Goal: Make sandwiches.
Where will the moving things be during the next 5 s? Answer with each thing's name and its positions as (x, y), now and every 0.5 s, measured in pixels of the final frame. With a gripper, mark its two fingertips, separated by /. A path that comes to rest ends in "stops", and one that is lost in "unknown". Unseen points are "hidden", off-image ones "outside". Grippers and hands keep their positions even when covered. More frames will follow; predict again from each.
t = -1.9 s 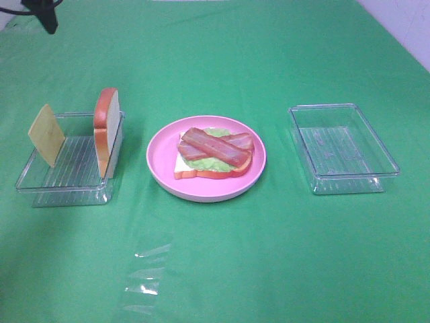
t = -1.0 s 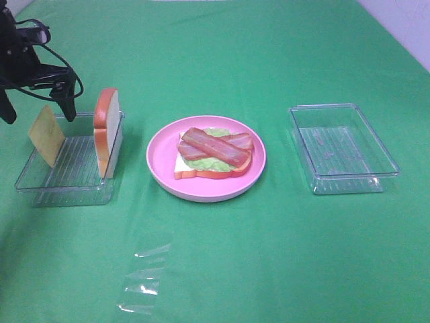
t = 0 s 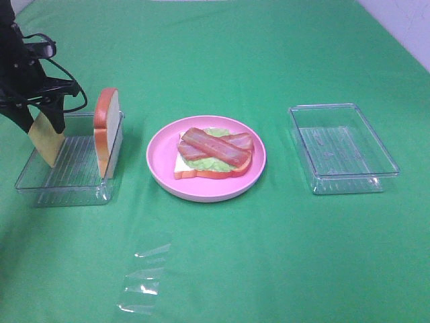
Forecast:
yellow cheese slice: (46, 135) (47, 135) (48, 136) (45, 121) (36, 45) (87, 14) (188, 56) (223, 113) (226, 125) (226, 135) (218, 138)
black robot gripper: (30, 134)/(60, 133) (31, 134)/(58, 133) (38, 133)/(51, 133) (38, 118)/(44, 119) (23, 62)/(29, 63) outside (181, 52)/(185, 52) (219, 114)/(223, 113) (222, 126)/(226, 125) (224, 135)/(228, 135) (206, 138)/(240, 133)

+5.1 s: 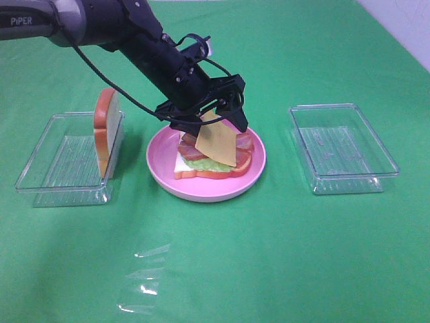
yellow cheese slice: (216, 139) (212, 148) stops
white bread slice: (107, 131) (107, 131) (107, 131) (107, 131) (107, 131) (107, 131) (107, 131) (107, 131) (102, 133) (98, 135) (98, 110)
black robot gripper: (200, 139)/(244, 132) (180, 115)/(224, 112) (158, 67)/(215, 63) (110, 32)/(180, 30) (63, 63)/(133, 63) (66, 85)/(132, 88) (69, 108)/(131, 113) (72, 128)/(130, 135) (83, 132)/(114, 138) (88, 132)/(103, 137) (87, 108)/(102, 113)

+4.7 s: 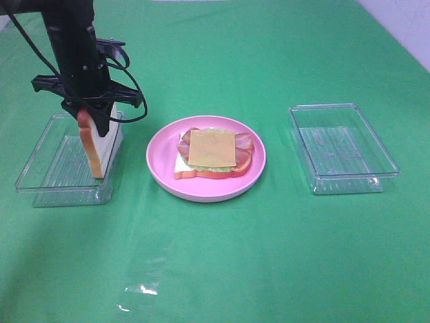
white bread slice: (98, 135) (98, 89) (129, 74) (186, 93) (215, 116) (221, 128) (221, 134) (218, 140) (214, 142) (210, 143) (210, 143)
black robot gripper: (88, 132)/(103, 137) (87, 86)/(102, 91) (119, 76)/(132, 77) (178, 104)/(189, 97) (208, 128)/(218, 119) (215, 139)/(224, 130) (214, 143)/(224, 135) (202, 147)/(232, 132) (168, 127)/(211, 117) (130, 101)/(184, 100) (46, 65)/(105, 65)

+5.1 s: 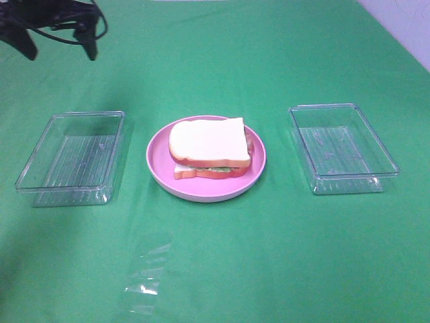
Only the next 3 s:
black robot gripper: (33, 60)/(93, 60) (0, 88)/(36, 88) outside outside outside outside outside

